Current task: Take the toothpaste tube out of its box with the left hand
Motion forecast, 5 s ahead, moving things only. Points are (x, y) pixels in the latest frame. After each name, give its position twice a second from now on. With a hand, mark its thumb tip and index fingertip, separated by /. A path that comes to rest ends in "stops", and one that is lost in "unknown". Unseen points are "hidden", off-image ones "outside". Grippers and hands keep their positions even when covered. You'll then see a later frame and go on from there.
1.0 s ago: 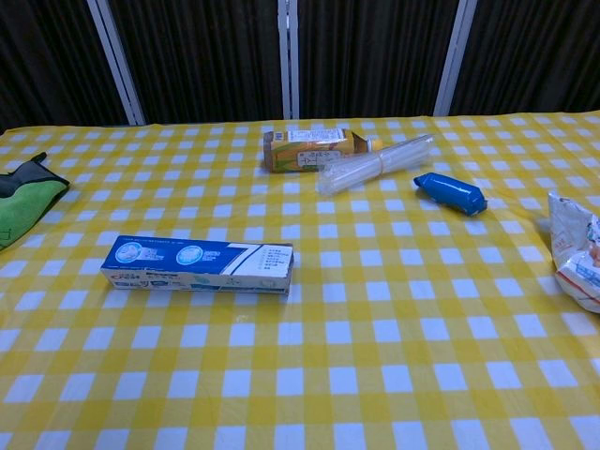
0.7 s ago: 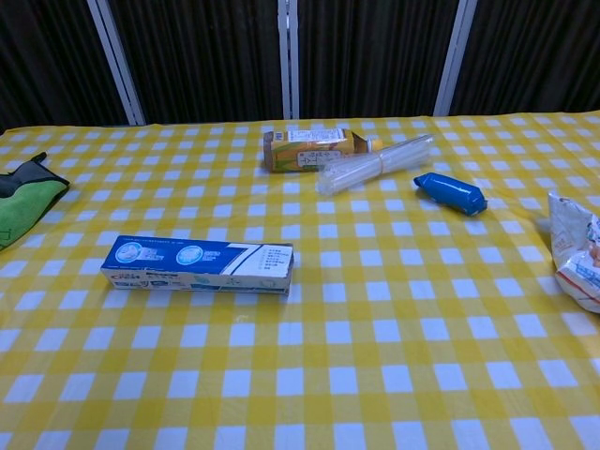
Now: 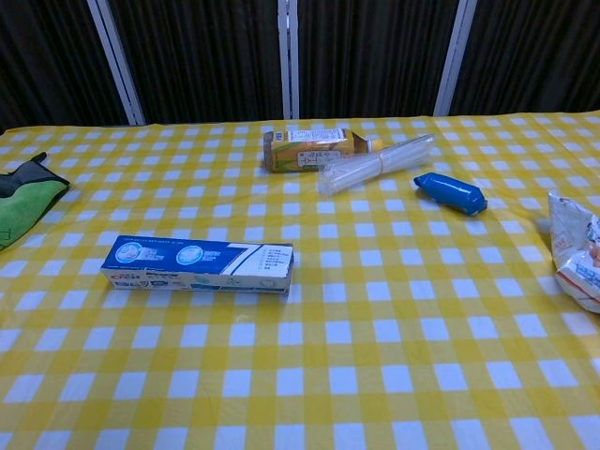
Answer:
blue and white toothpaste box: (198, 264) (198, 264) (198, 264) (198, 264) (198, 264) (198, 257) (162, 208) (127, 126) (124, 52) (139, 29) (113, 45)
blue and white toothpaste tube: hidden hidden hidden hidden hidden hidden hidden hidden (178, 85) (251, 269) (199, 321)
left five-fingered robot hand: outside outside (25, 247)/(86, 158) (108, 283)/(165, 215) (145, 292)/(189, 236) (157, 275)/(185, 233) (121, 227)/(147, 184) (71, 131)/(110, 92) (53, 39)/(100, 14) outside (32, 36)/(75, 2)

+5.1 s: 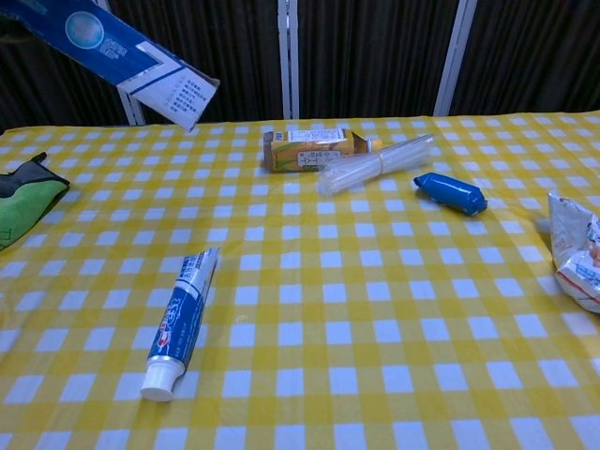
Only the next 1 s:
blue and white toothpaste box: (106, 50) (129, 163) (162, 220)
left five-fingered robot hand: (32, 36)/(75, 2) (69, 172)/(111, 117) (79, 224)/(106, 129)

